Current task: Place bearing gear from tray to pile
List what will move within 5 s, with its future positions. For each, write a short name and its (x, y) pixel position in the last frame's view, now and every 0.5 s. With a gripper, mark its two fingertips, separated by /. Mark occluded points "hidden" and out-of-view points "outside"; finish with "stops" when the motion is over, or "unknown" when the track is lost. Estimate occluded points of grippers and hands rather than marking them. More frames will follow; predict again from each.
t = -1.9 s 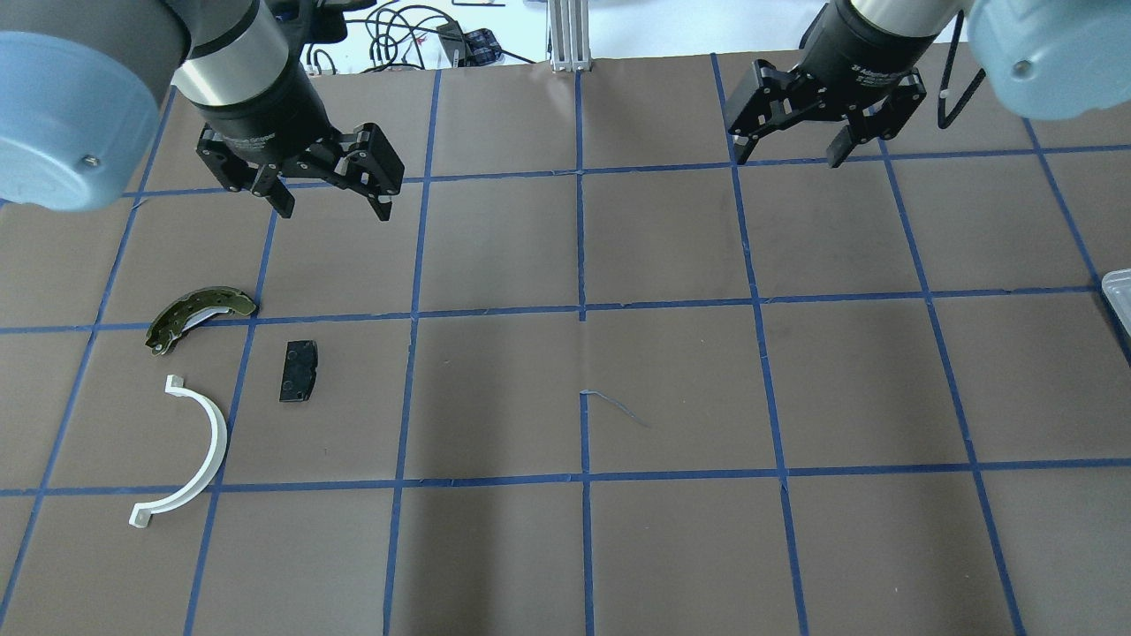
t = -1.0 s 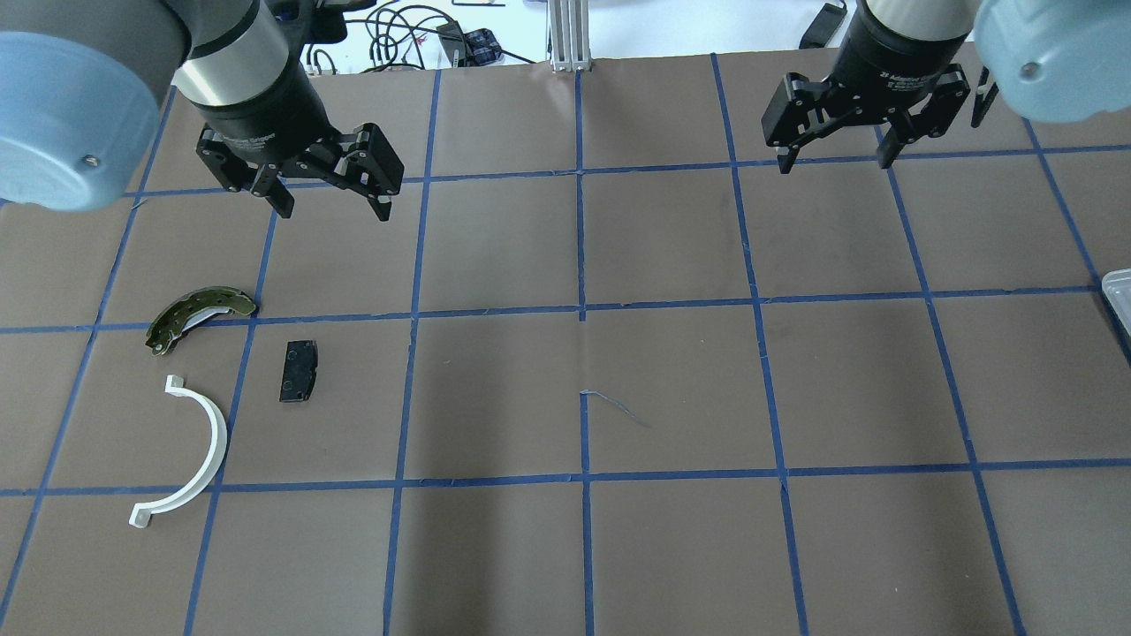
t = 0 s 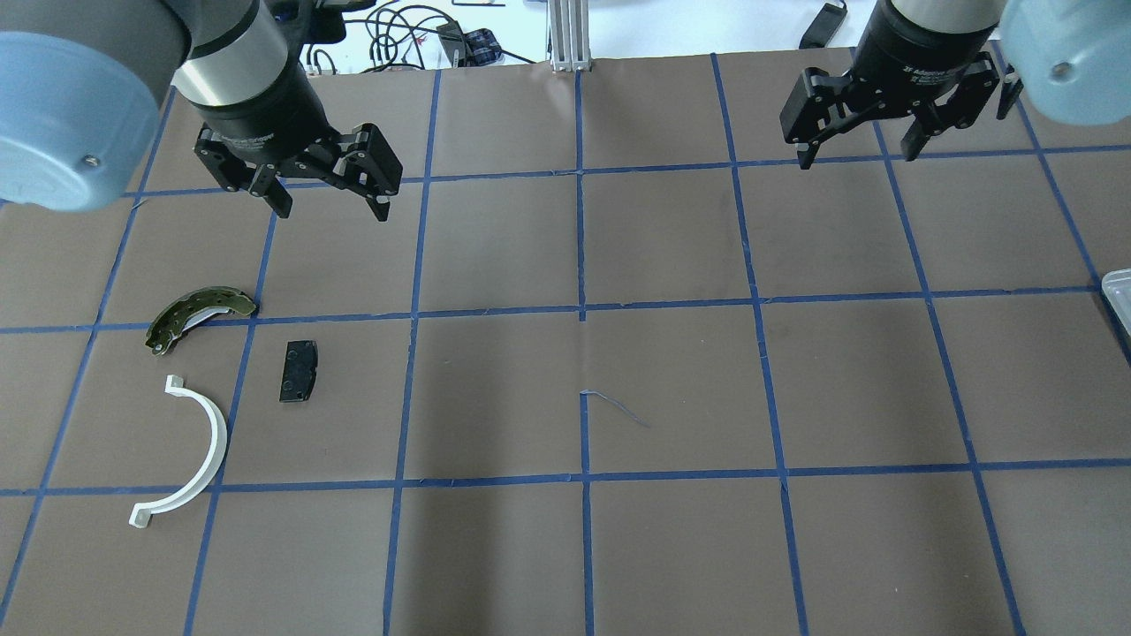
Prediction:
robot's right gripper: (806, 160)/(903, 153) (852, 158)/(949, 150) (1021, 164)/(1111, 148) outside outside outside outside outside outside outside outside

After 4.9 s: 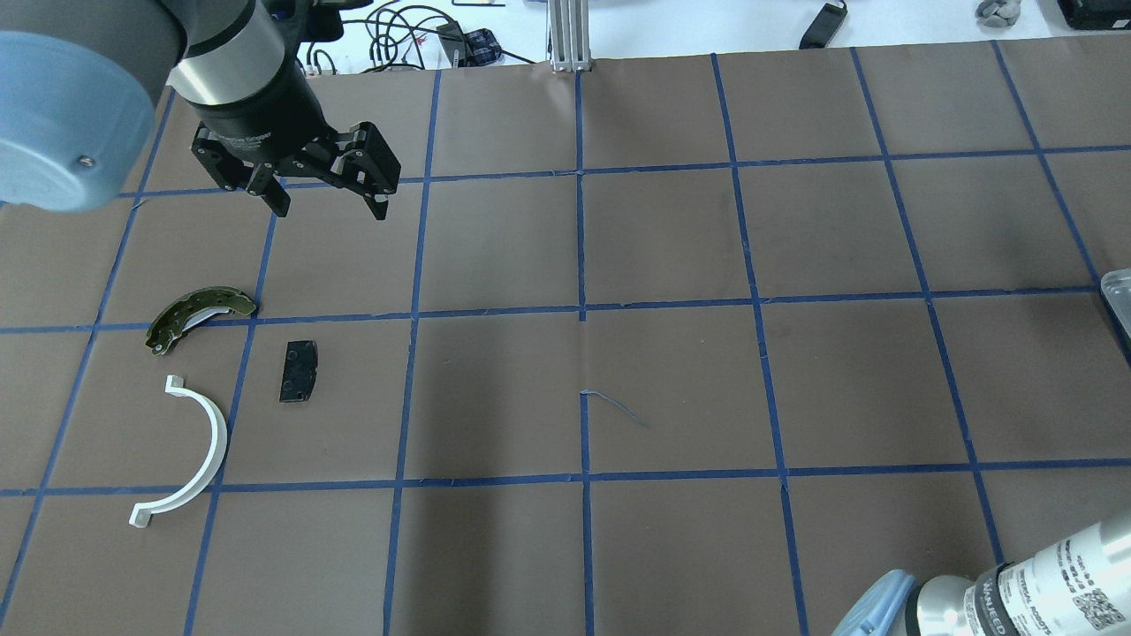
robot's left gripper: (291, 210)/(380, 212) (291, 210)/(380, 212) (293, 212)/(382, 213) (295, 210)/(383, 212) (297, 203)/(385, 206) (299, 203)/(386, 205) (303, 217)/(391, 217) (340, 275)/(423, 275) (415, 292)/(490, 304) (481, 298)/(543, 317) (530, 314)/(586, 333)
robot's right gripper: outside outside (932, 274)/(953, 272) (713, 299)/(734, 300) (604, 335)/(623, 336) (567, 349)/(587, 351) (563, 315)/(629, 320) (689, 270)/(760, 264) (851, 259)/(925, 245) (1027, 260)/(1105, 252) outside

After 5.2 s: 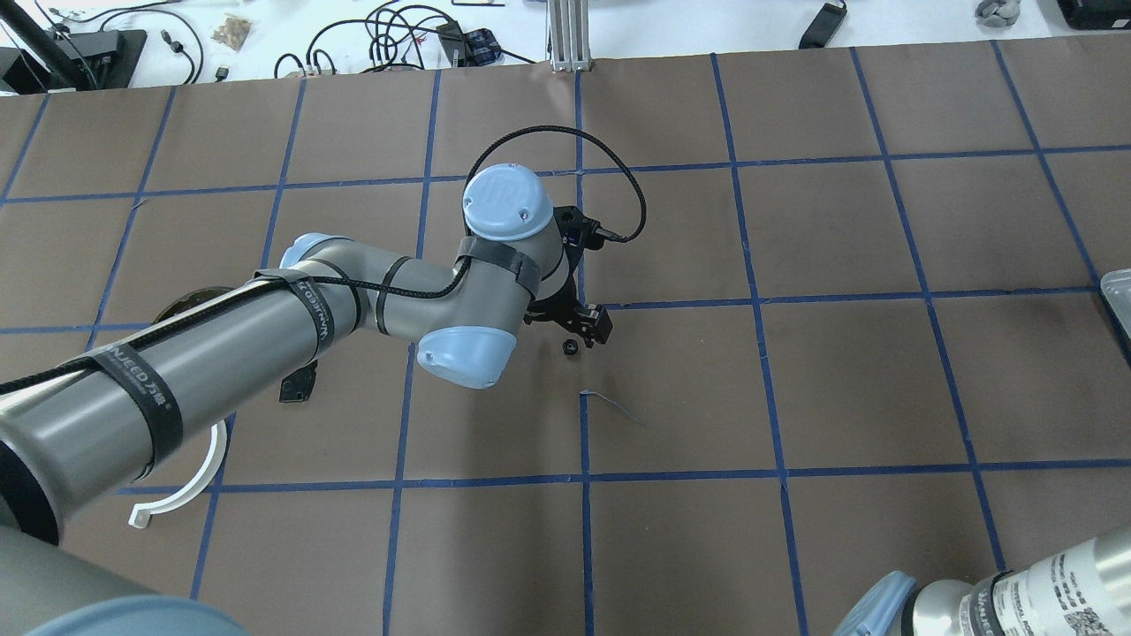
robot's left gripper: (534, 318)/(590, 339) (538, 327)/(590, 348) (543, 337)/(587, 354) (552, 342)/(585, 355) (561, 343)/(575, 349) (541, 335)/(556, 339) (466, 330)/(483, 330) (355, 327)/(372, 326) (241, 349)/(258, 351) (242, 375)/(259, 377) (247, 382)/(263, 384)
robot's right gripper: outside outside outside outside outside outside outside outside outside (1112, 268)/(1129, 265) (892, 272)/(912, 272)

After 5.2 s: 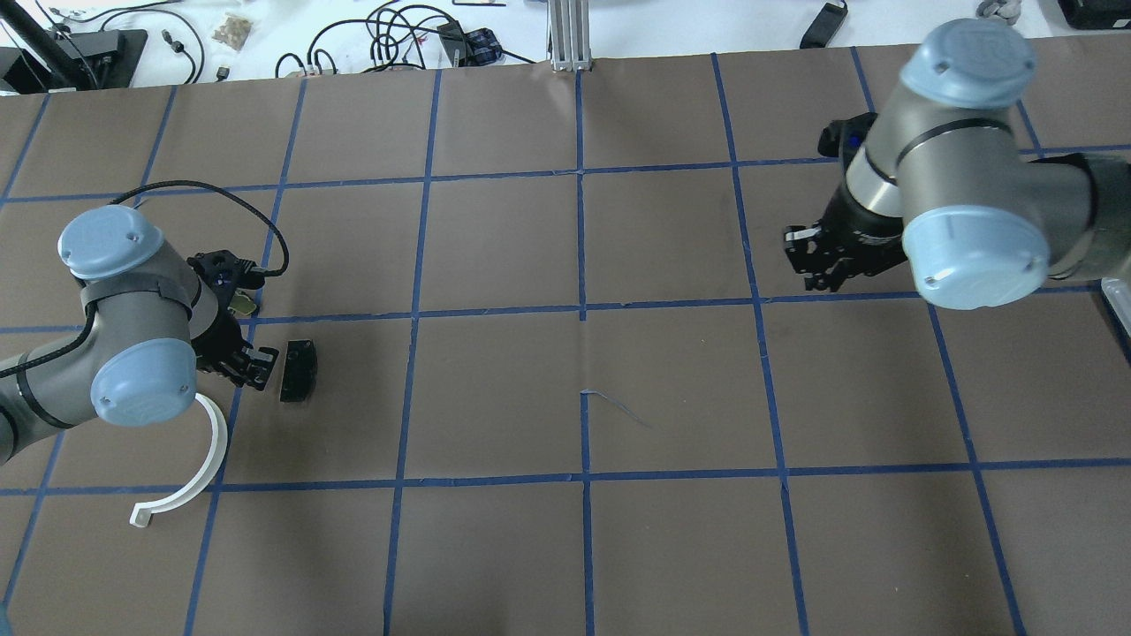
robot's left gripper: (246, 382)/(263, 385) (218, 369)/(276, 378) (207, 334)/(269, 344) (240, 304)/(308, 307) (337, 302)/(406, 300) (451, 310)/(516, 302) (512, 342)/(575, 336) (519, 353)/(580, 350) (537, 356)/(573, 354) (545, 358)/(568, 356) (549, 355)/(564, 354)
robot's right gripper: (813, 282)/(833, 283) (644, 324)/(662, 326) (569, 354)/(585, 357) (557, 348)/(595, 355) (633, 274)/(704, 277) (722, 197)/(806, 194) (754, 177)/(845, 168) (769, 194)/(863, 182) (782, 201)/(875, 190) (778, 210)/(870, 200) (777, 212)/(868, 202)

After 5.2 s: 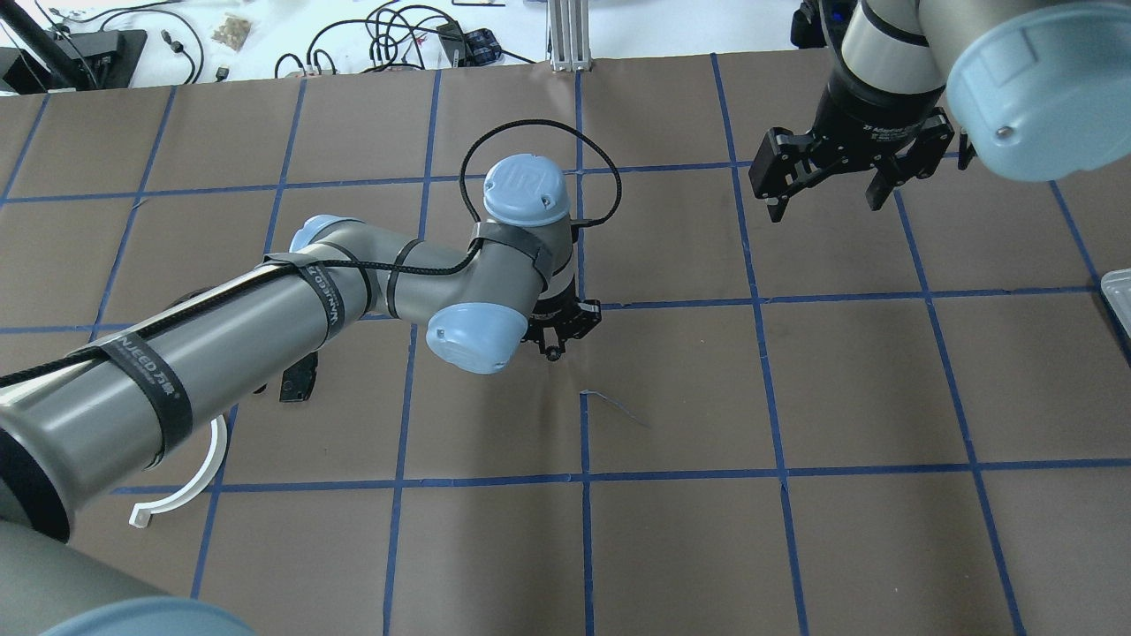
small black bearing gear: (553, 353) (491, 327) (428, 304) (347, 321) (289, 353) (258, 402) (253, 419) stops
robot's left gripper: (545, 346)/(560, 345) (504, 303)/(520, 302) (420, 296)/(436, 296) (327, 310)/(343, 311) (274, 339)/(289, 341) (249, 395)/(264, 397) (247, 414)/(262, 416) (226, 403)/(272, 409) (201, 371)/(267, 377) (221, 288)/(296, 288) (276, 232)/(359, 234)

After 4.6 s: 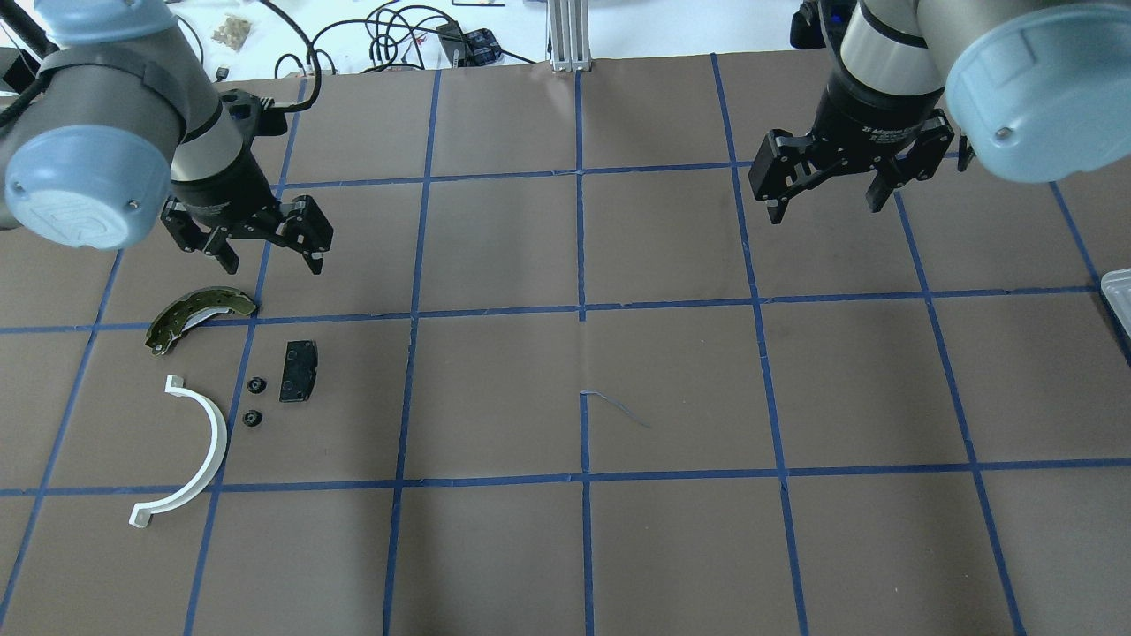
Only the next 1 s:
robot's left gripper: (239, 269)/(316, 269) (280, 222)/(365, 225) (277, 203)/(365, 205)

